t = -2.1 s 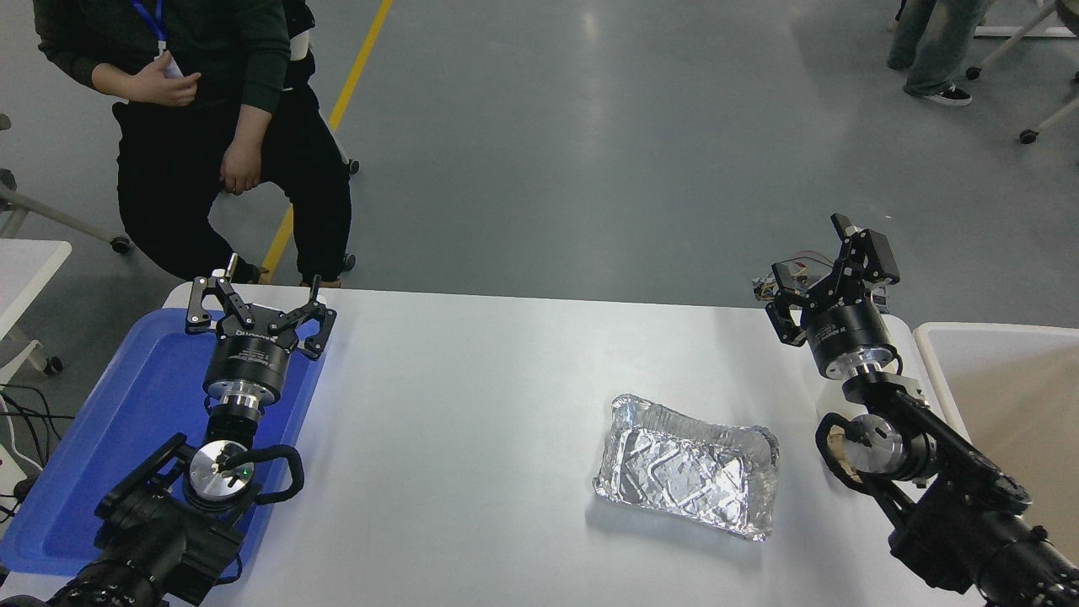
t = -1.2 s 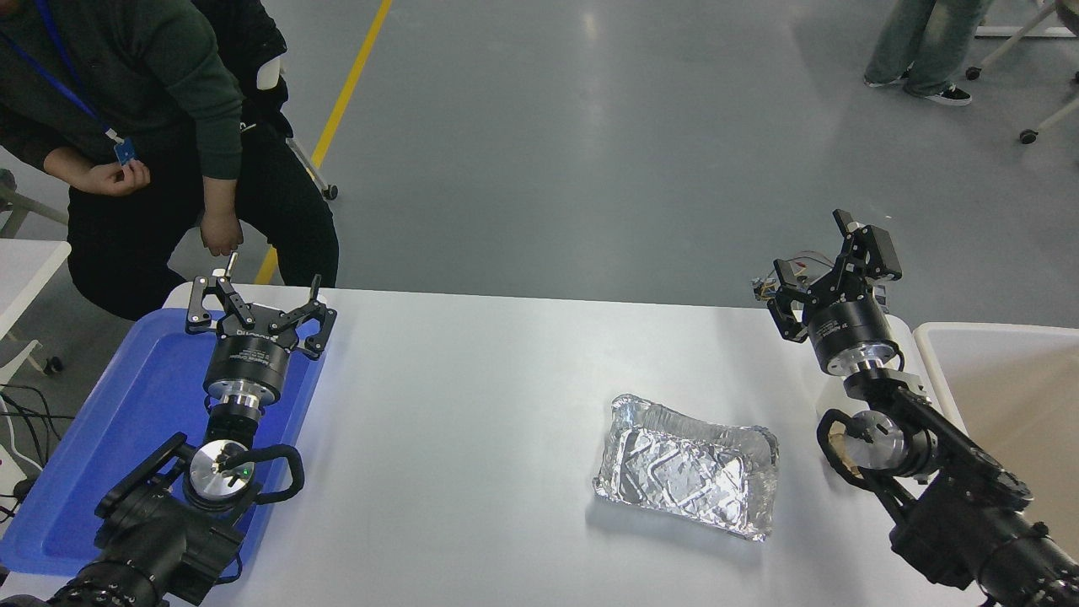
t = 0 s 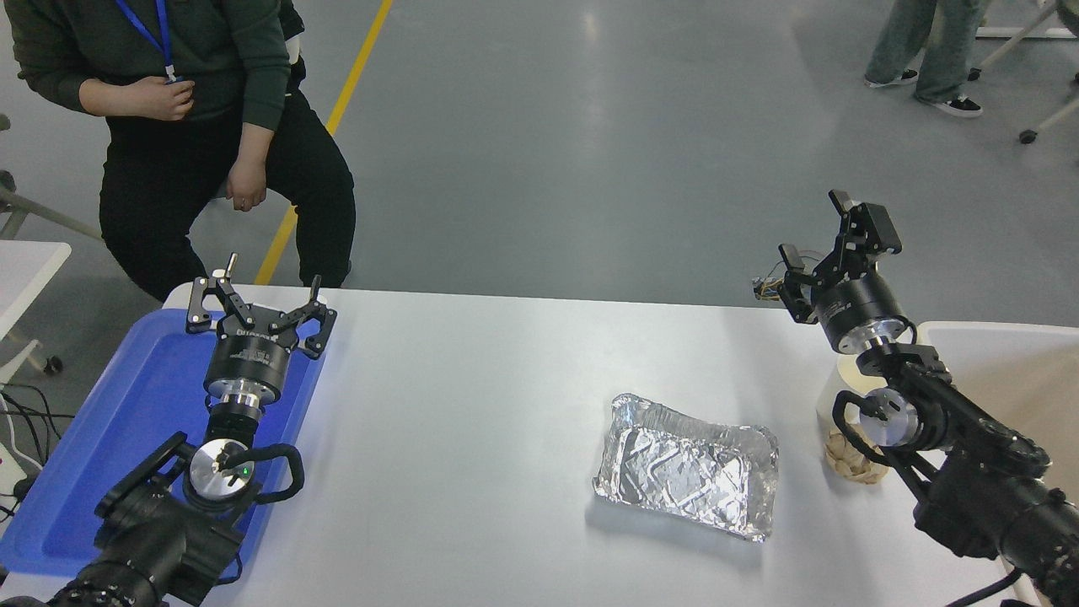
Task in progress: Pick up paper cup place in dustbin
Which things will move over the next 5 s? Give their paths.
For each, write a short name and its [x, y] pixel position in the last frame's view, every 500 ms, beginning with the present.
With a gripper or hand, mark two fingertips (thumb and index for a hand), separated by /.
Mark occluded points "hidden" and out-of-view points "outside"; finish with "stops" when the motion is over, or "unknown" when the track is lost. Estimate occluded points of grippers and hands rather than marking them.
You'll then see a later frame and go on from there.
human hand on the left: [172, 78]/[196, 84] [219, 97]/[232, 109] [274, 142]/[285, 159] [282, 126]/[289, 138] [285, 123]/[287, 136] [292, 136]/[294, 146] stops
human hand on the right: [228, 194]/[236, 207] [293, 138]/[300, 155] [300, 129]/[307, 148] [285, 125]/[298, 143] [287, 120]/[300, 142] [295, 131]/[306, 150] stops
robot's right gripper: [826, 189]/[780, 241] [827, 123]/[821, 183] [835, 214]/[882, 253] [886, 255]/[958, 281] [853, 254]/[934, 266] [851, 304]/[939, 311] [846, 321]/[934, 327] [863, 328]/[943, 337] [876, 362]/[950, 372] [872, 387]/[941, 394] [887, 395]/[914, 397]

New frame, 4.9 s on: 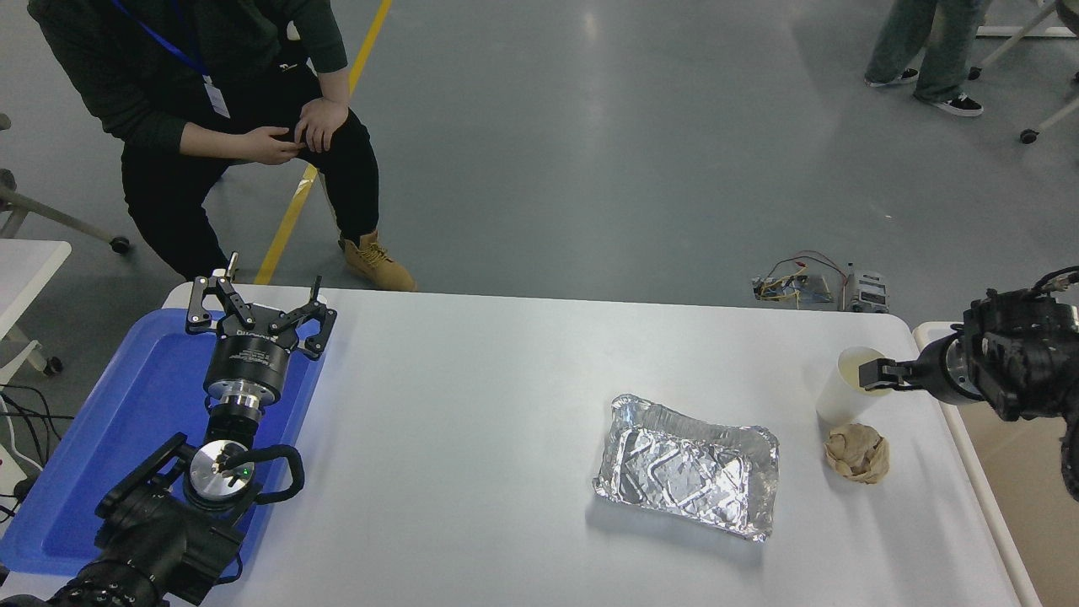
white paper cup: [853, 384] [861, 389] [874, 365] [910, 301] [968, 226] [1014, 225] [1038, 301] [1049, 390] [1054, 445] [1055, 454] hidden
robot's right gripper: [879, 392]/[926, 396] [897, 402]/[897, 402] [888, 380]/[888, 380] [937, 299]/[937, 299] [1015, 210]/[1015, 210] [1061, 218]/[1061, 218] [1064, 317]/[1064, 317] outside outside [1051, 461]/outside [1029, 363]/outside

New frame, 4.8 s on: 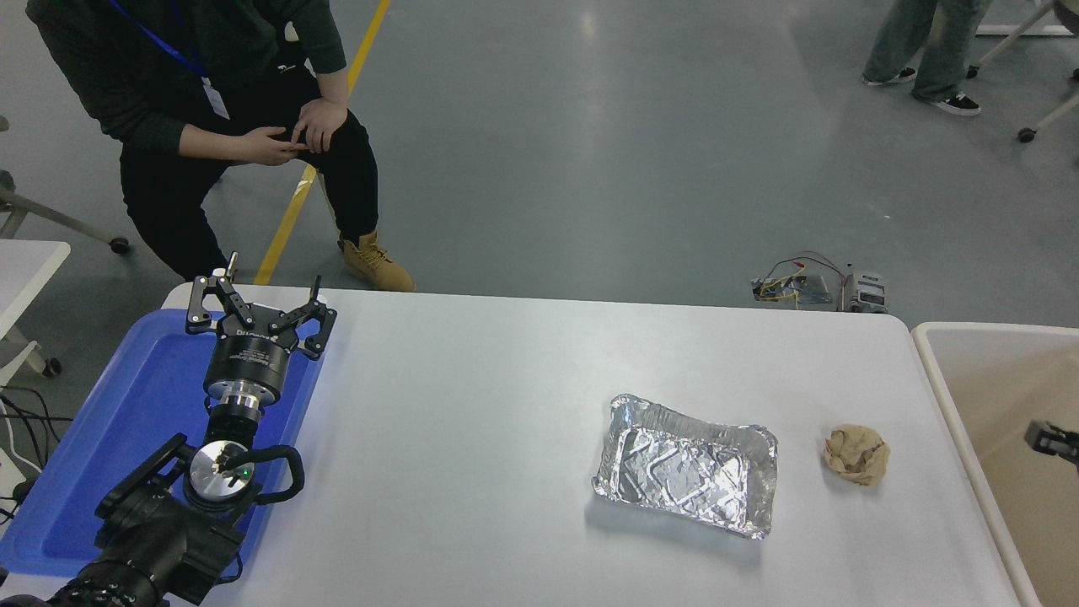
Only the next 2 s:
robot's right gripper: [1043, 435]/outside [966, 263]/[1043, 280] [802, 222]/[868, 233] [802, 274]/[876, 286] [867, 266]/[957, 273]

